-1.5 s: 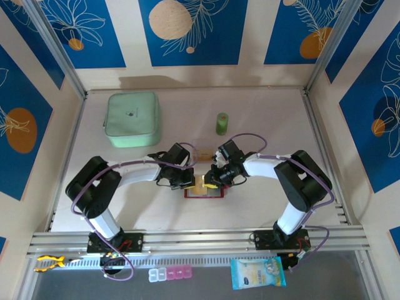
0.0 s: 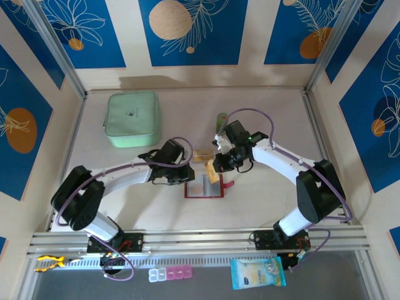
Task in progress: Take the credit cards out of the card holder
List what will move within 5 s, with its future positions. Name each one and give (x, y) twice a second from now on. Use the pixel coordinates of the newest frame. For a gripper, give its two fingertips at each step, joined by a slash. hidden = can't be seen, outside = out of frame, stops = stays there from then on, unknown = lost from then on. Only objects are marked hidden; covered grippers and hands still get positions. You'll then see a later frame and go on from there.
gold credit card: (212, 171) (209, 163) (206, 154) stops
robot's left gripper: (191, 179)/(193, 178) (181, 178)/(184, 177) (177, 179)/(180, 178) (174, 179)/(177, 178) (173, 180)/(177, 179) (179, 181)/(182, 180) (186, 185)/(187, 184) (186, 186)/(187, 186) stops
robot's right gripper: (216, 170)/(216, 170) (217, 154)/(217, 154) (211, 142)/(211, 142) (207, 147)/(207, 146) (207, 147)/(207, 144) (204, 155)/(205, 153) (201, 173)/(202, 173) (201, 182)/(202, 183) (195, 183)/(201, 185) (197, 185)/(203, 186) (200, 185)/(204, 186)

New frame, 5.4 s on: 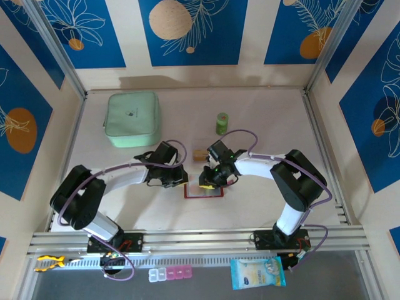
robot's left gripper: (185, 182)/(187, 182) (190, 183)/(195, 181) (190, 185)/(195, 183) (189, 185)/(194, 183) (192, 184)/(195, 183) (201, 178)/(205, 177) (209, 181)/(213, 180) (213, 180)/(215, 180) (218, 179)/(220, 178) (217, 179)/(221, 177) (206, 183)/(207, 183)
robot's right gripper: (202, 185)/(205, 186) (202, 186)/(205, 187) (202, 185)/(204, 186) (202, 185)/(204, 186) (202, 184)/(206, 186) (216, 175)/(221, 177) (228, 176)/(235, 178) (227, 181)/(232, 182) (227, 182)/(230, 183) (227, 182)/(230, 183) (225, 184)/(227, 185)

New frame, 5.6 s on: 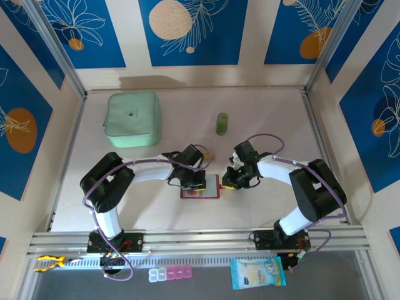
robot's left gripper: (203, 189)/(204, 189) (203, 185)/(203, 185) (191, 179)/(192, 179) (184, 184)/(184, 184) (184, 185)/(184, 185) (184, 185)/(184, 185) (184, 185)/(184, 185) (183, 185)/(185, 185) (183, 184)/(184, 184) (187, 184)/(187, 184) (190, 186)/(191, 186)
robot's right gripper: (224, 186)/(226, 186) (223, 183)/(225, 184) (226, 182)/(229, 183) (216, 174)/(221, 175) (197, 183)/(203, 185) (196, 183)/(199, 185) (194, 184)/(197, 185) (196, 184)/(200, 185) stops

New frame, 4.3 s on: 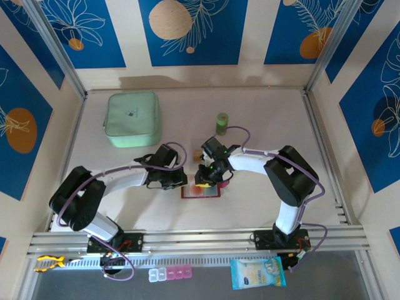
red and white credit card: (197, 185) (198, 185) (198, 185) (198, 185) (198, 185) (199, 185) (201, 184) (202, 184) (208, 173) (214, 154) (208, 134)
robot's left gripper: (185, 183)/(186, 183) (190, 186)/(190, 186) (191, 187)/(191, 187) (191, 187)/(191, 187) (190, 187)/(190, 187) (190, 187)/(190, 187) (190, 187)/(190, 187) (190, 187)/(190, 187) (186, 182)/(189, 182) (180, 183)/(184, 182) (177, 183)/(181, 181)
robot's right gripper: (198, 184)/(202, 185) (199, 184)/(203, 185) (198, 181)/(203, 181) (202, 184)/(206, 185) (201, 184)/(206, 185) (202, 184)/(207, 186) (202, 185)/(204, 185) (208, 182)/(208, 182) (213, 172)/(214, 172) (219, 152)/(219, 152) (212, 133)/(212, 132)

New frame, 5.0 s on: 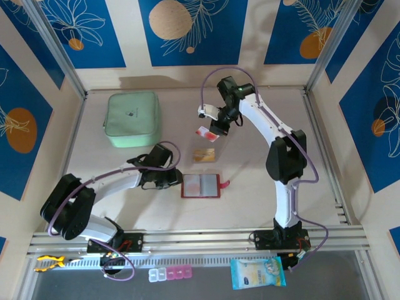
red and white credit card: (208, 134) (206, 140) (206, 146) stops
robot's left gripper: (177, 183)/(181, 181) (174, 183)/(178, 181) (172, 185)/(176, 183) (171, 184)/(176, 183) (174, 185)/(178, 183) (175, 184)/(179, 183) (176, 184)/(180, 182) (178, 185)/(182, 183) (180, 185)/(182, 185) (184, 185)/(184, 185) (183, 187)/(184, 187)
robot's right gripper: (212, 133)/(212, 132) (210, 138)/(210, 138) (209, 144)/(209, 144) (211, 142)/(211, 139) (210, 139)/(211, 138) (210, 138)/(210, 137) (207, 139)/(208, 138) (206, 142)/(208, 141) (199, 170)/(200, 170) (192, 180)/(197, 181) (193, 186)/(198, 187)

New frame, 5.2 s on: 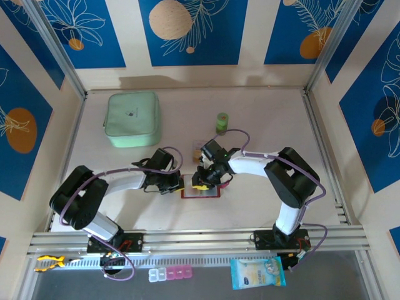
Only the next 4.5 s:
robot's left gripper: (183, 188)/(183, 188) (183, 188)/(183, 188) (182, 186)/(184, 185) (188, 186)/(193, 184) (191, 185)/(194, 184) (195, 181)/(199, 180) (205, 183)/(213, 180) (208, 185)/(217, 181) (203, 176)/(210, 173) (187, 184)/(190, 183)
robot's right gripper: (194, 186)/(199, 187) (198, 186)/(202, 187) (200, 186)/(204, 187) (200, 186)/(204, 188) (200, 186)/(204, 187) (205, 180)/(210, 182) (217, 173)/(222, 175) (221, 173)/(227, 176) (217, 176)/(222, 179) (203, 181)/(207, 182)

